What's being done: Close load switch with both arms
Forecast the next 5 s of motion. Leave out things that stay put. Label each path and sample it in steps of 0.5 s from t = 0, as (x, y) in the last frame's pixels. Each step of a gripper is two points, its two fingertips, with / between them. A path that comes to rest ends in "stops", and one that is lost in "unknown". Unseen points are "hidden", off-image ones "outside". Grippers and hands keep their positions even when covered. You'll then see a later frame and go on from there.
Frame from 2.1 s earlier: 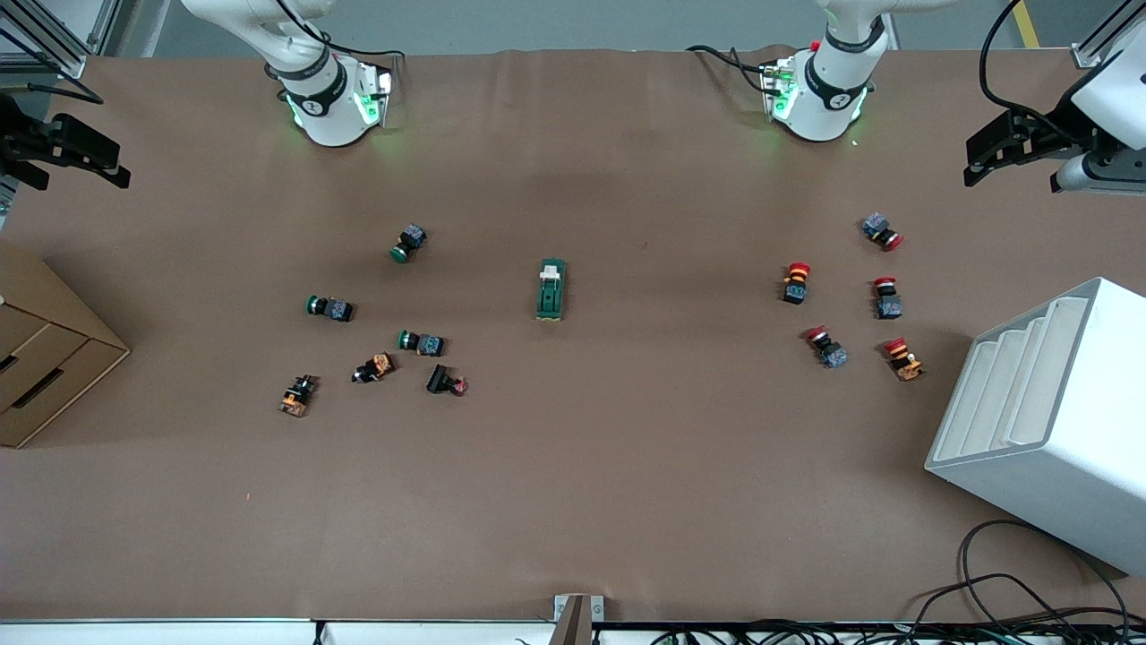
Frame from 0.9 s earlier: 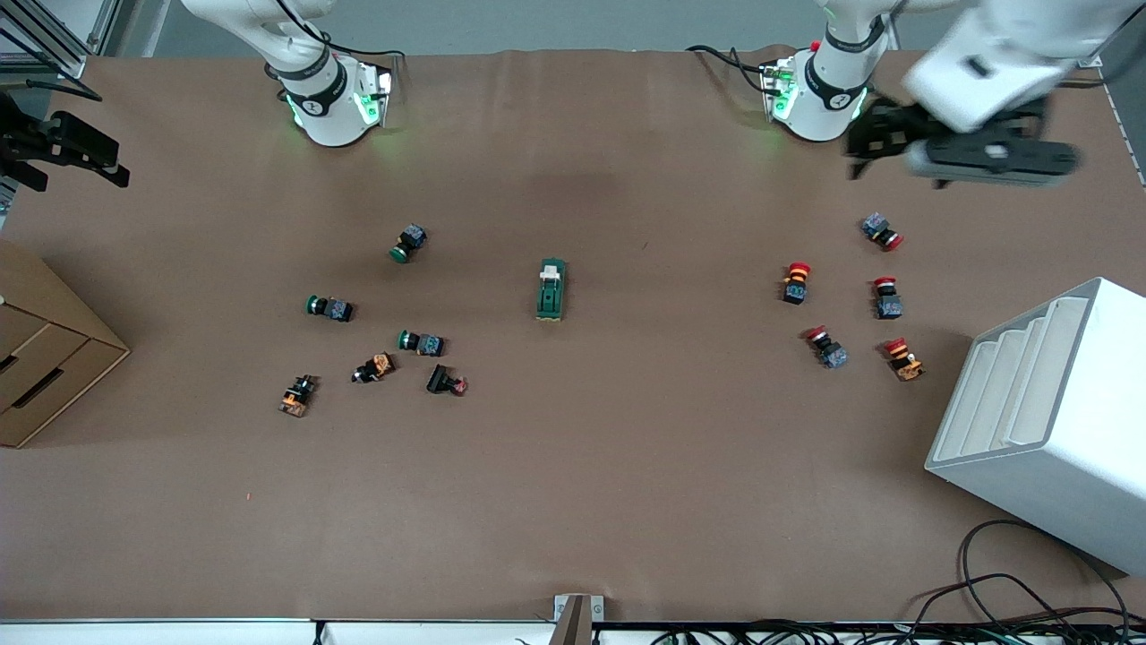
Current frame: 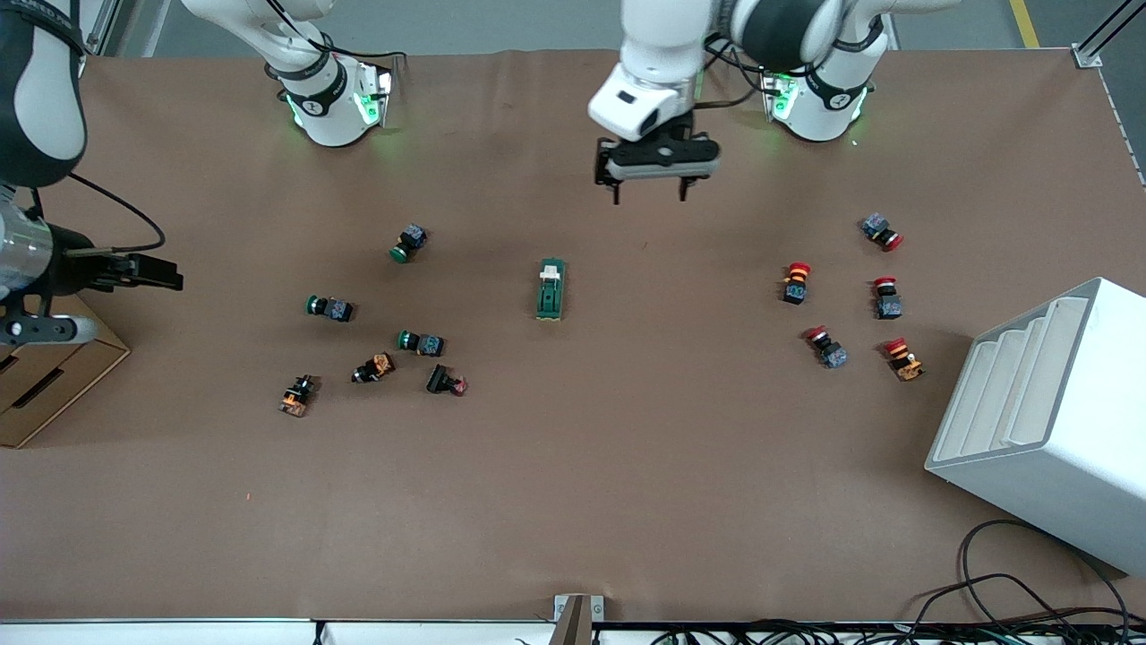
robot's left gripper: (616, 201)/(677, 197) (564, 202)/(618, 199) (538, 218)/(586, 214) (536, 230)/(581, 227) (538, 236)/(580, 235) (535, 239)/(577, 239) (533, 254)/(575, 255) stops
robot's right gripper: (115, 285)/(179, 283) (202, 292)/(263, 303) (266, 309)/(320, 332) (385, 292)/(427, 326) (477, 271)/(511, 308) (530, 265)/(563, 297) (542, 258)/(574, 289) (549, 260)/(579, 289) (551, 266)/(580, 295) (551, 266)/(580, 297) (550, 289)/(578, 322)

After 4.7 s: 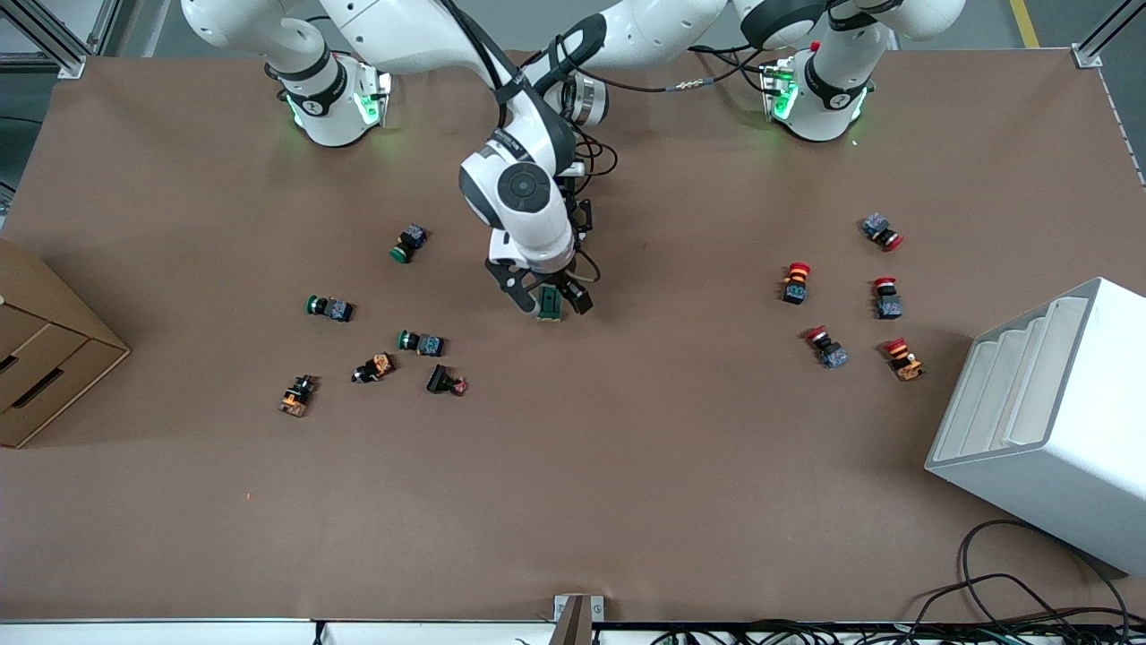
robot's left gripper: (534, 253)/(576, 253) (534, 253)/(576, 253) (534, 253)/(576, 253) (534, 253)/(576, 253) (534, 253)/(576, 253) (534, 253)/(576, 253) (534, 253)/(576, 253) (533, 253)/(576, 253) (533, 253)/(575, 252) (518, 259)/(561, 251) (505, 269)/(550, 254)
robot's right gripper: (551, 275)/(580, 307) (553, 294)/(582, 326) (551, 307)/(579, 339) (544, 316)/(574, 347) (542, 312)/(572, 345) (545, 300)/(577, 333) (542, 308)/(572, 341) (542, 313)/(572, 345) (529, 332)/(562, 364) (404, 346)/(452, 368) (205, 335)/(267, 336)

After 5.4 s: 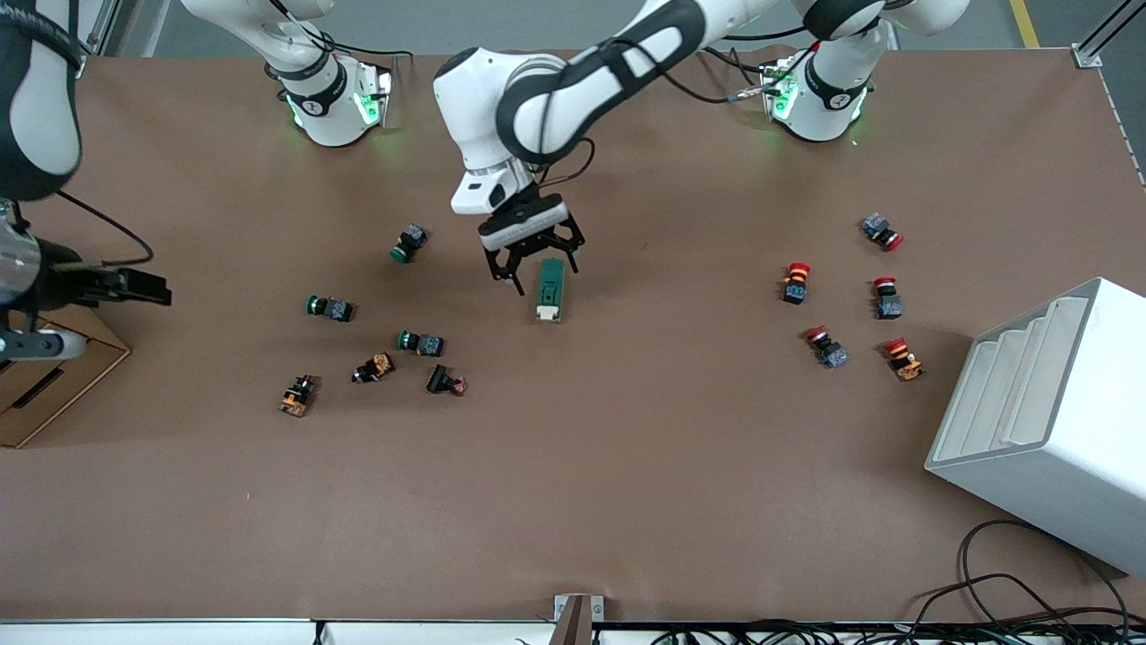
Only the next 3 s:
robot's left gripper: (523, 294)/(572, 273) (588, 331)/(642, 304) (670, 361)/(731, 335) (818, 337)/(886, 317) (933, 276)/(1008, 266) (996, 213)/(1077, 212) (971, 176)/(1051, 179)
robot's right gripper: (98, 300)/(166, 298) (41, 280)/(115, 280) (75, 258)/(144, 255) (55, 243)/(126, 241) (45, 212)/(119, 210) (33, 192)/(109, 189) (37, 189)/(112, 187)

